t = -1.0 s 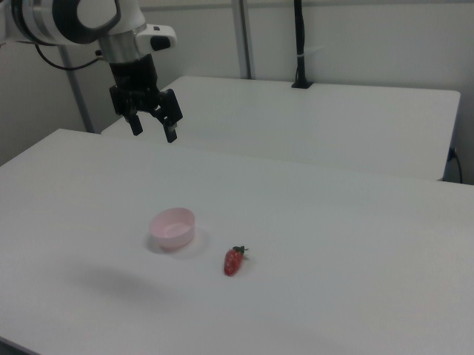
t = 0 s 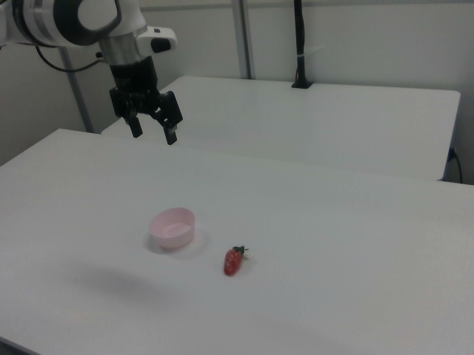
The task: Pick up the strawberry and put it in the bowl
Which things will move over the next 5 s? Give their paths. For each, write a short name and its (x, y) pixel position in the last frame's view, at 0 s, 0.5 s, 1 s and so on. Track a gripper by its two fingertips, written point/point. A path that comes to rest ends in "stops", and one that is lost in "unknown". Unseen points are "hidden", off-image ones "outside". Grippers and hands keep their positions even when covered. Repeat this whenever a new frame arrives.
red strawberry: (234, 261) (234, 261) (234, 261) (234, 261) (219, 247) (193, 221) (177, 212) (173, 222) (170, 232) stops
gripper: (172, 143)/(141, 137) (207, 179)/(169, 180) (249, 240)/(213, 240) (251, 264)/(218, 262) (238, 261)/(222, 258) (212, 231)/(199, 229) (181, 216)/(174, 214) (189, 215)/(165, 208) (176, 181)/(150, 175) (149, 149)/(124, 139) (167, 150)/(136, 143)

